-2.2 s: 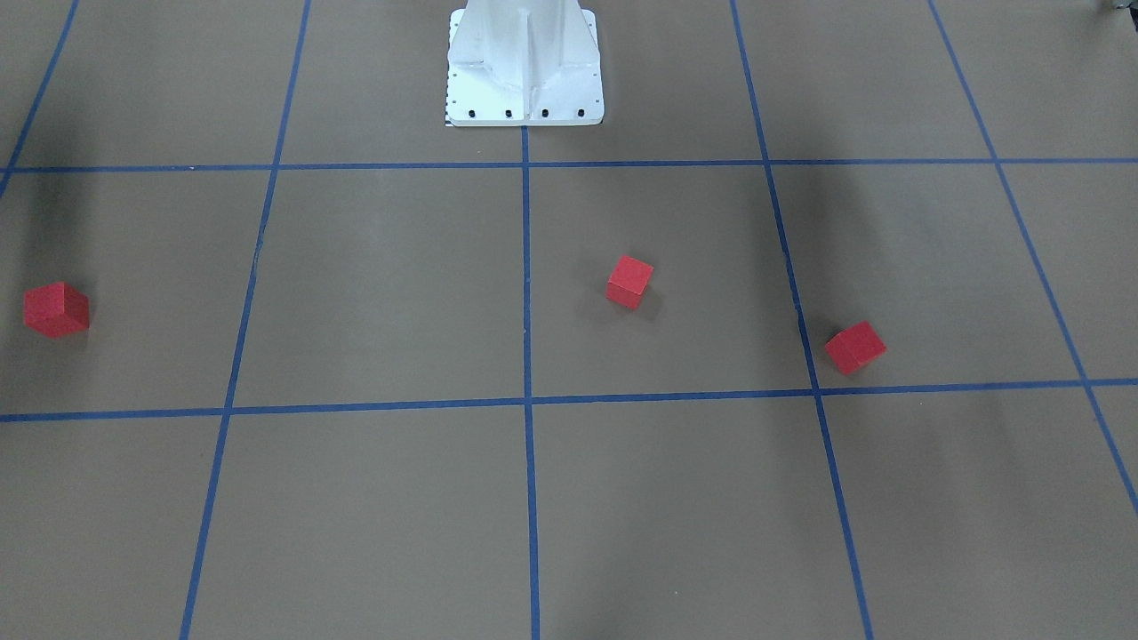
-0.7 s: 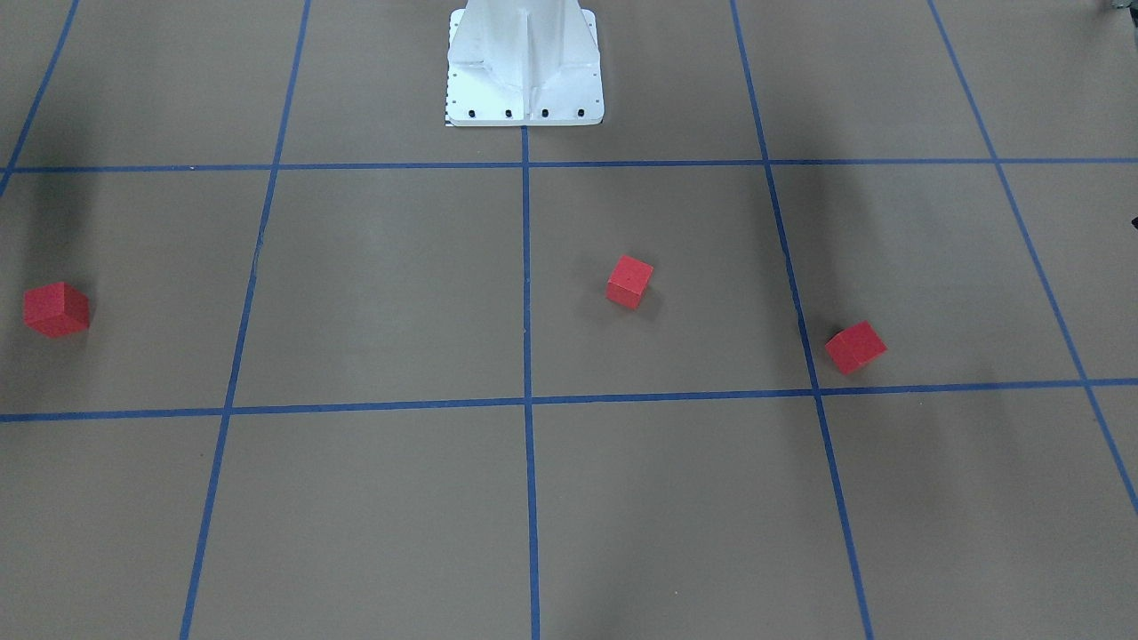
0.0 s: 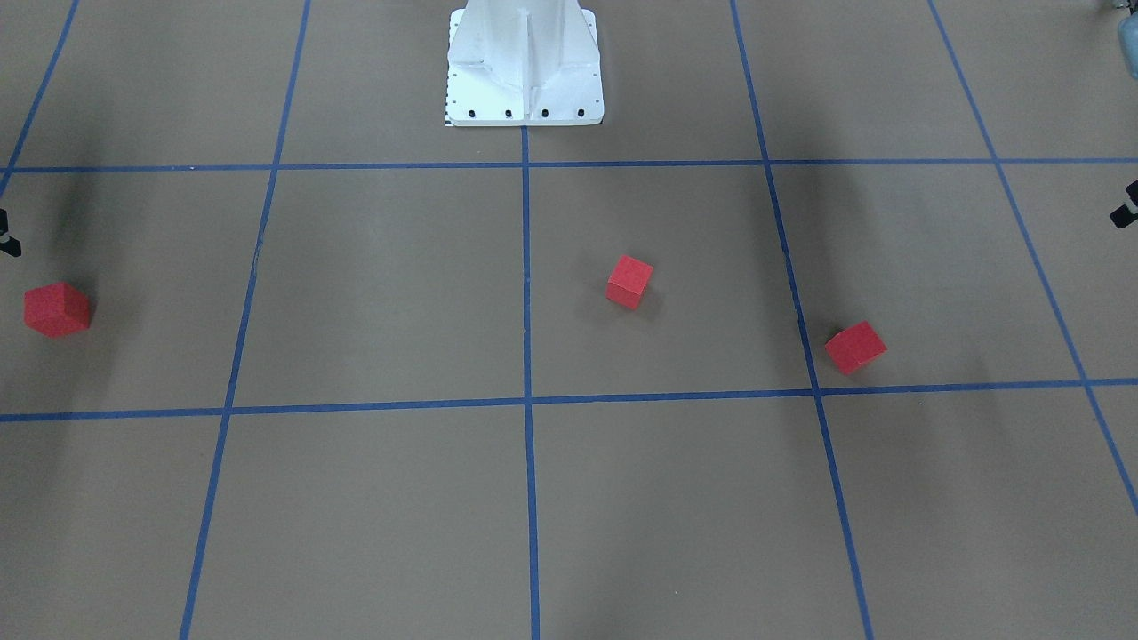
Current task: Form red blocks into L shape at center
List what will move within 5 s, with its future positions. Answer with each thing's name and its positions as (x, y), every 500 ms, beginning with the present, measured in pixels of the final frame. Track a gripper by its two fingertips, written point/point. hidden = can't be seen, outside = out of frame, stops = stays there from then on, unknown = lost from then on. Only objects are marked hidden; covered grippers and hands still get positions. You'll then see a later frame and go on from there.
red cube: (57, 309) (57, 310) (57, 310) (57, 311) (164, 298) (273, 284) (367, 276) (446, 273) (523, 270) stops
robot's left gripper: outside/(1115, 223) outside/(1114, 223) outside/(1114, 223) outside/(1114, 223) outside/(1114, 223) outside/(1113, 224) outside/(1106, 228) outside/(1097, 232) stops
robot's right gripper: (16, 251)/outside (56, 272)/outside (72, 280)/(3, 303) (83, 297)/(22, 318) (90, 299)/(52, 312) (233, 288)/(195, 296) (438, 272)/(402, 275) (534, 266)/(498, 267) (541, 274)/(507, 275) stops

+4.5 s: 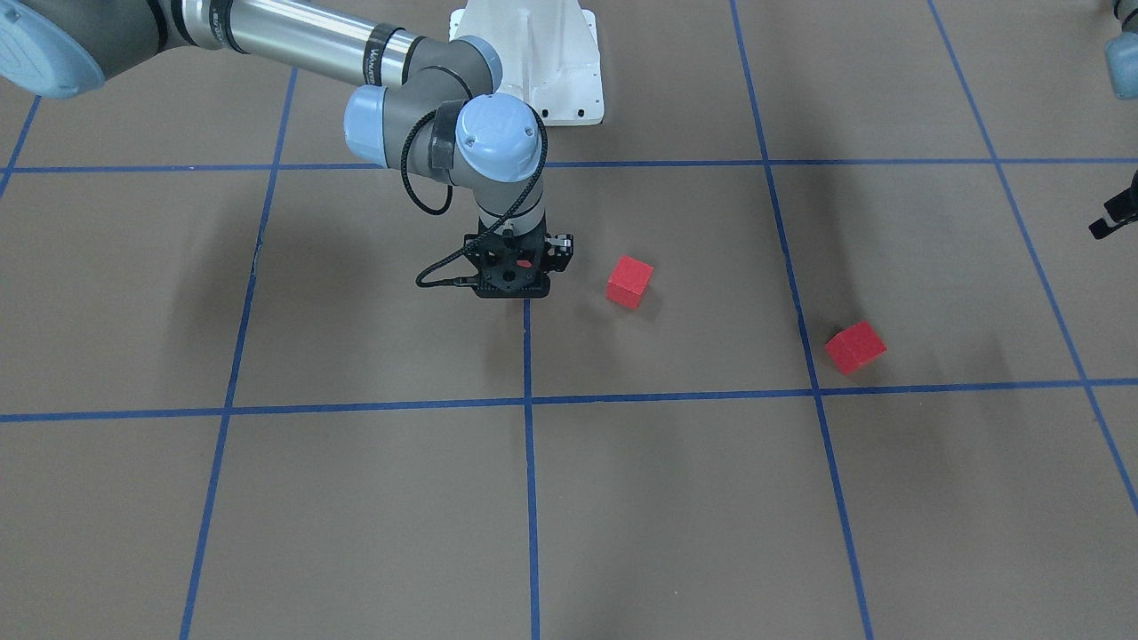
robot's left gripper: outside/(1094, 234) outside/(1094, 234) outside/(1094, 234) outside/(1094, 234) outside/(1094, 234) (1127, 236)/(1076, 234) (983, 250)/(936, 240) (827, 274)/(772, 253) (725, 272)/(667, 250) (691, 265)/(635, 236) (673, 264)/(619, 236)
robot's right gripper: (540, 279)/(506, 279) (542, 279)/(508, 279) (545, 280)/(511, 280) (543, 283)/(509, 283) (553, 280)/(499, 281) (560, 273)/(499, 278) (472, 267)/(407, 272) (361, 281)/(294, 289) (307, 298)/(238, 304) (263, 300)/(193, 307) (251, 291)/(181, 297)

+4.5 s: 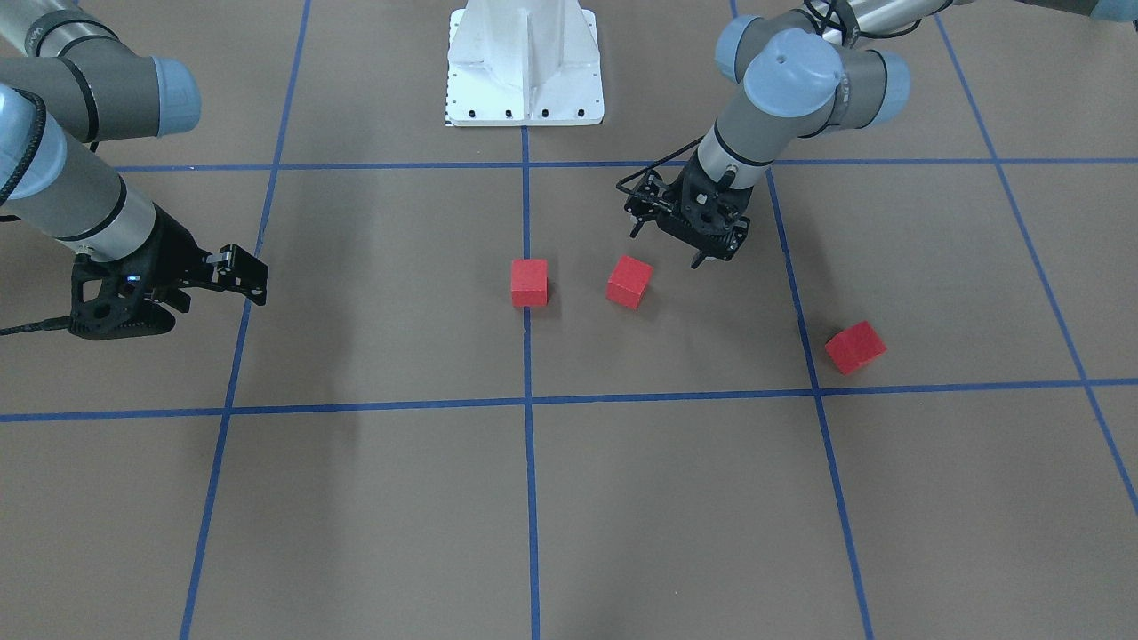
red cube: (629, 281) (629, 281) (629, 281) (629, 281) (628, 284) (627, 287) (607, 298) (570, 318) (542, 324) (530, 321) (530, 318)
robot's left gripper: (690, 265)/(634, 236) (671, 265)/(617, 237) (670, 281)/(616, 253) (659, 284)/(606, 257) (653, 291)/(602, 266) (642, 294)/(611, 279) (634, 298)/(600, 286) (587, 321)/(550, 316) (557, 333)/(520, 331) (545, 323)/(509, 323) (547, 321)/(511, 321)

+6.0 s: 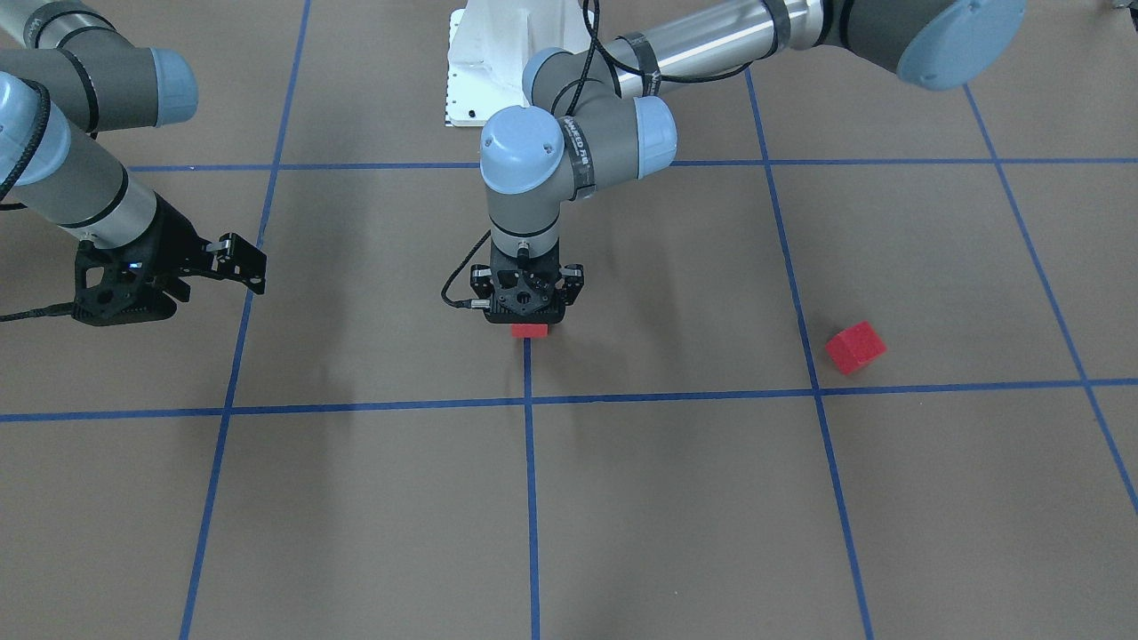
robot's left gripper: (546, 317)/(510, 316) (547, 317)/(510, 316) (548, 315)/(512, 314) (551, 310)/(515, 310) (548, 305)/(512, 306) (547, 304)/(512, 305) (556, 303)/(506, 303) (568, 294)/(506, 292) (692, 279)/(629, 272) (851, 277)/(789, 281) (899, 300)/(846, 317)

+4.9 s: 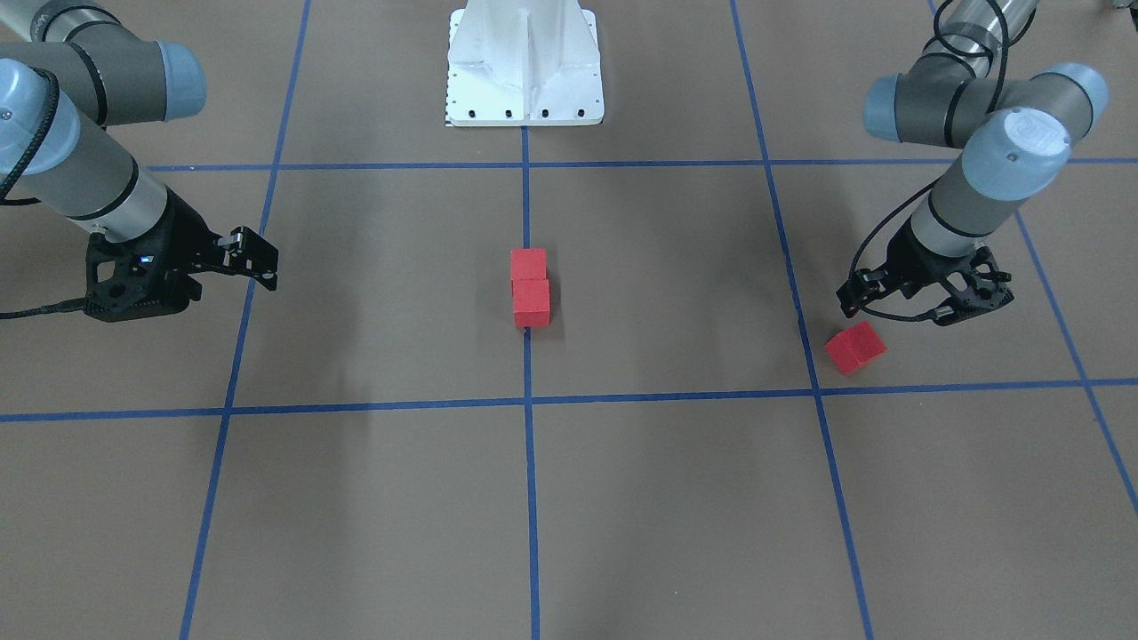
red cube: (855, 347) (855, 347) (855, 347) (855, 347) (852, 342) (825, 314) (730, 305) (634, 296) (587, 295) (577, 301) (575, 301)
robot's left gripper: (901, 296)/(846, 312) (887, 316)/(837, 335) (881, 328)/(833, 348) (880, 334)/(839, 353) (863, 341)/(834, 354) (836, 300)/(811, 320) (703, 249)/(688, 276) (603, 273)/(594, 304) (589, 279)/(584, 311) (574, 290)/(573, 322) (571, 289)/(569, 321)

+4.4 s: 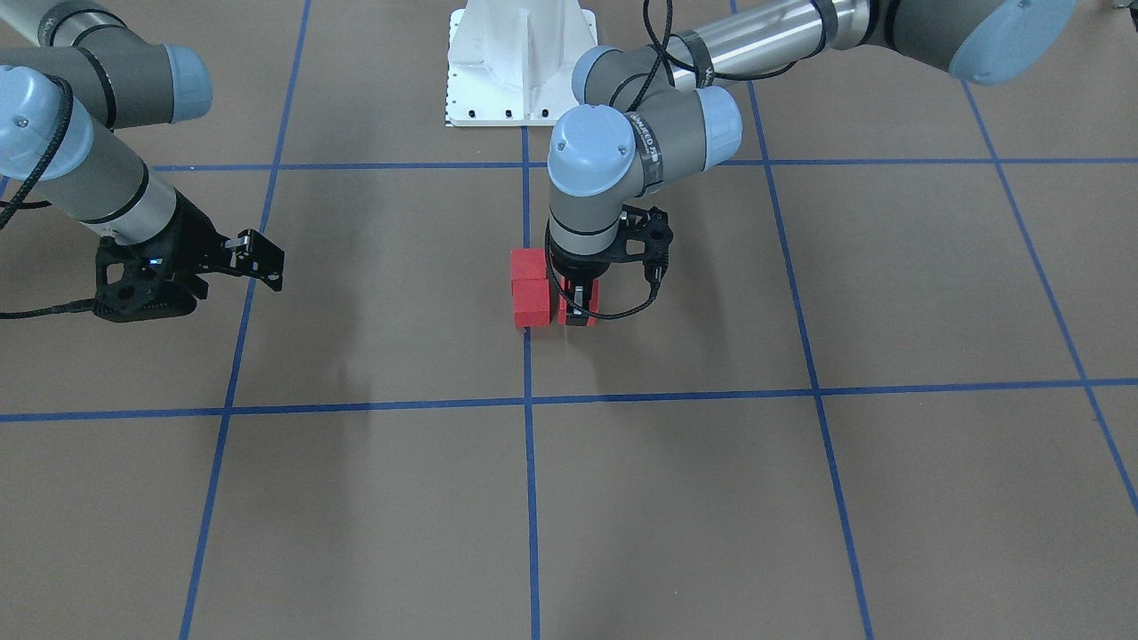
robot's left gripper: (576, 288)/(574, 320) (571, 289)/(569, 321) (571, 289)/(569, 321) (569, 289)/(568, 320) (569, 289)/(567, 321) (568, 289)/(567, 321) (566, 286)/(565, 319) (562, 270)/(558, 324) (569, 268)/(565, 324) (599, 263)/(595, 318) (603, 258)/(599, 312)

